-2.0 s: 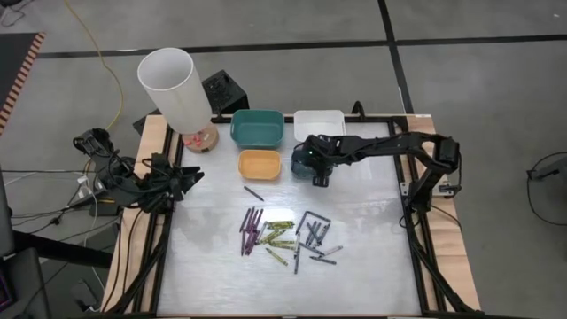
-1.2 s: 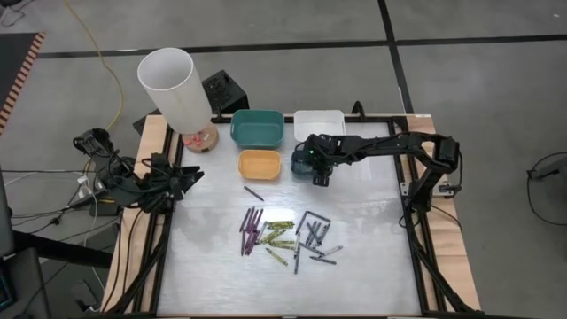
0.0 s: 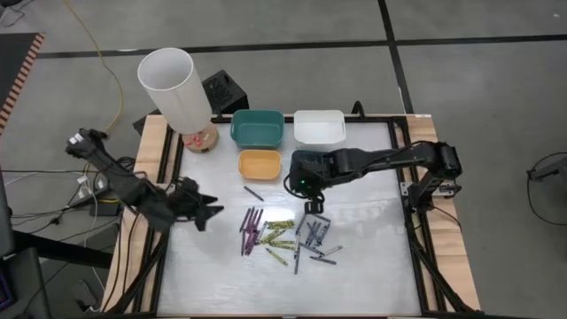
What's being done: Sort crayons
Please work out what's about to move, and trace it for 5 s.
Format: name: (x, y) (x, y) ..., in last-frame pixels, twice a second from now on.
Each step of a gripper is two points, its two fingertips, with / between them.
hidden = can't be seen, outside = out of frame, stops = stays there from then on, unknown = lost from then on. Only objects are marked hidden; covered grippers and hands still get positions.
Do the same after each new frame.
gray crayon: (261, 232) (261, 232) hidden hidden hidden hidden hidden hidden hidden hidden (273, 166)
purple crayon: (243, 244) (243, 244) (243, 244) (243, 244) (243, 244) (243, 244) (242, 244) (235, 244) (223, 244) (209, 244) (198, 244)
purple crayon: (250, 219) (250, 219) hidden hidden hidden hidden hidden hidden hidden (221, 210) (220, 209)
purple crayon: (253, 221) (253, 221) hidden hidden hidden hidden hidden hidden hidden (226, 212) (224, 210)
purple crayon: (249, 238) (249, 238) (249, 238) (249, 238) (249, 238) (249, 238) (248, 238) (241, 237) (231, 234) (224, 230) (223, 229)
purple crayon: (250, 243) (250, 243) (250, 243) (250, 243) (250, 243) (250, 243) (250, 243) (244, 240) (235, 235) (229, 231) (229, 230)
purple crayon: (252, 244) (252, 244) (252, 244) (252, 244) (252, 244) (252, 244) (252, 244) (247, 240) (238, 235) (232, 231) (233, 231)
robot's left gripper: (219, 200)/(225, 208) (240, 218)/(249, 223) (258, 221)/(268, 229) (256, 221)/(266, 229) (258, 221)/(266, 228) (260, 223)/(268, 229) (258, 223)/(266, 230) (256, 227)/(261, 231) (263, 227)/(264, 227) (274, 192)/(274, 192) (273, 158)/(274, 158)
robot's right gripper: (301, 189)/(301, 186) (313, 170)/(314, 167) (323, 165)/(324, 162) (331, 160)/(331, 156) (332, 159)/(332, 156) (332, 160)/(332, 156) (332, 160)/(333, 156) (332, 160)/(333, 156) (330, 162)/(331, 158) (335, 157)/(336, 152) (307, 169)/(308, 165)

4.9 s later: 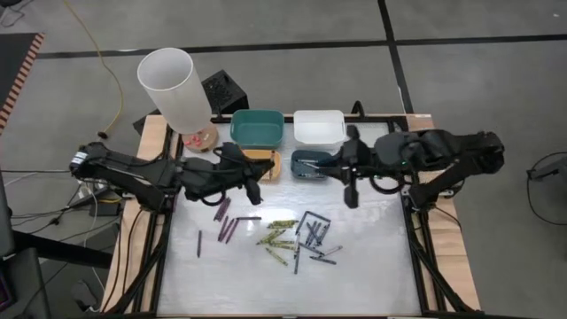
gray crayon: (272, 166) (277, 165) (276, 164) (276, 163) (280, 165) (280, 164) (279, 163) (280, 158) (289, 142) hidden hidden
robot's left gripper: (273, 159)/(273, 159) (278, 161)/(278, 161) (278, 161)/(278, 161) (276, 159)/(276, 159) (280, 161)/(280, 161) (281, 158)/(281, 159) (281, 158)/(281, 158) (280, 158)/(282, 165) (265, 160)/(272, 172) (250, 167)/(256, 177) (243, 173)/(249, 182)
robot's right gripper: (314, 171)/(314, 166) (291, 168)/(292, 160) (273, 175)/(274, 158) (289, 166)/(291, 149) (279, 166)/(281, 149) (274, 166)/(276, 150) (275, 156)/(275, 154) (277, 151)/(277, 151) (296, 133)/(296, 133) (299, 151)/(299, 151) (301, 151)/(301, 151)

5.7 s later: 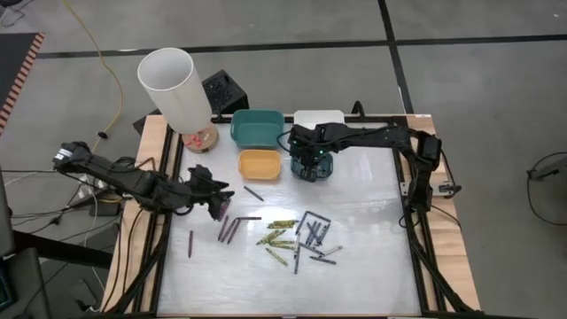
robot's left gripper: (230, 185)/(235, 192) (216, 201)/(224, 206) (204, 204)/(207, 205) (182, 204)/(182, 204) (177, 205)/(177, 205) (173, 207)/(173, 207) (202, 203)/(202, 203) (207, 195)/(207, 195) (201, 189)/(201, 189) (187, 188)/(187, 188) (173, 182)/(173, 182)
robot's right gripper: (304, 164)/(305, 162) (304, 166)/(305, 160) (304, 162)/(305, 156) (303, 164)/(305, 158) (302, 167)/(304, 161) (302, 167)/(304, 161) (277, 165)/(278, 159) (273, 169)/(274, 163) (272, 173)/(273, 167) stops

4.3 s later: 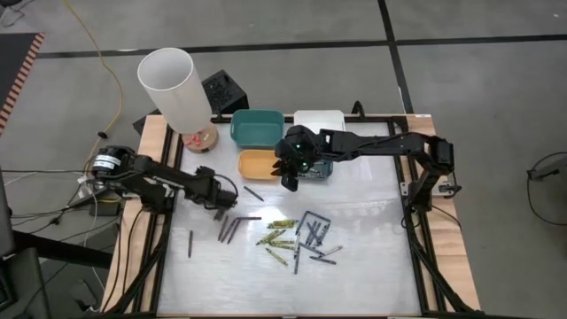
purple crayon: hidden hidden (175, 203) (182, 213) (190, 224) (196, 232) (195, 233) hidden hidden hidden hidden
robot's left gripper: (191, 185)/(191, 185) (175, 184)/(175, 184) (172, 186)/(172, 186) (170, 187)/(170, 187) (177, 199)/(177, 199) (206, 199)/(206, 199) (228, 190)/(228, 190) (207, 225)/(208, 227) (206, 229)/(206, 240) (200, 230)/(199, 240) (199, 234)/(198, 243)
robot's right gripper: (272, 174)/(273, 168) (273, 175)/(275, 169) (276, 177)/(276, 170) (276, 177)/(277, 170) (277, 176)/(277, 170) (277, 172)/(278, 165) (279, 178)/(279, 171) (278, 197)/(277, 189) stops

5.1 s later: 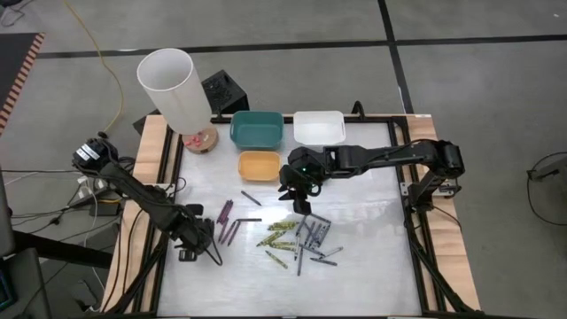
purple crayon: hidden (190, 253) (193, 253) (197, 253) (200, 253) stops
purple crayon: hidden hidden hidden (238, 177) (244, 172) (253, 166) (260, 163) (268, 161) (272, 147) (276, 133) (280, 119)
robot's left gripper: (198, 234)/(198, 242) (202, 236)/(202, 237) (223, 223)/(223, 223) (237, 183)/(237, 183) (241, 163)/(241, 163) (255, 160)/(255, 161) (267, 157)/(267, 157) (269, 157)/(269, 157) (259, 148)/(263, 154) (244, 139)/(251, 145) (234, 134)/(241, 140)
robot's right gripper: (280, 200)/(279, 192) (280, 200)/(279, 192) (279, 194)/(279, 186) (273, 184)/(273, 176) (266, 178)/(266, 167) (263, 172)/(264, 159) (264, 169)/(265, 157) (266, 162)/(266, 161) (274, 139)/(274, 139) (294, 115)/(294, 115) (279, 125)/(279, 125)

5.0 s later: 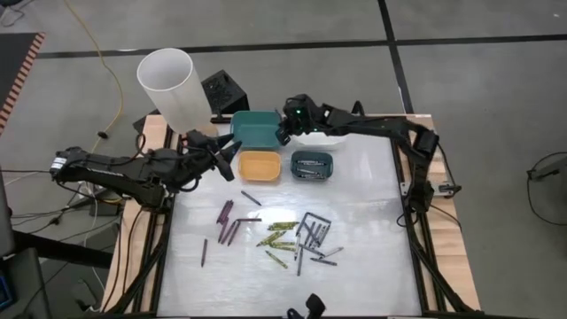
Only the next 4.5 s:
purple crayon: (204, 253) (204, 253) (204, 253) (204, 253) (204, 253) hidden hidden (226, 191) (235, 174) (247, 163)
purple crayon: (280, 119) hidden hidden hidden (274, 133) stops
robot's left gripper: (234, 134)/(241, 140) (233, 136)/(240, 142) (232, 140)/(239, 146) (223, 189)/(229, 195) (205, 232)/(213, 236) (201, 249)/(209, 253) (205, 252)/(205, 252) (226, 222)/(227, 222) (235, 169)/(235, 169) (249, 158)/(249, 158)
robot's right gripper: (279, 125)/(279, 125) (269, 130)/(269, 129) (269, 133)/(272, 130) (275, 115)/(279, 109) (304, 92)/(309, 86) (305, 101)/(309, 94) (300, 108)/(304, 102) (295, 117)/(299, 109) (277, 148)/(279, 141) (255, 160)/(256, 153)

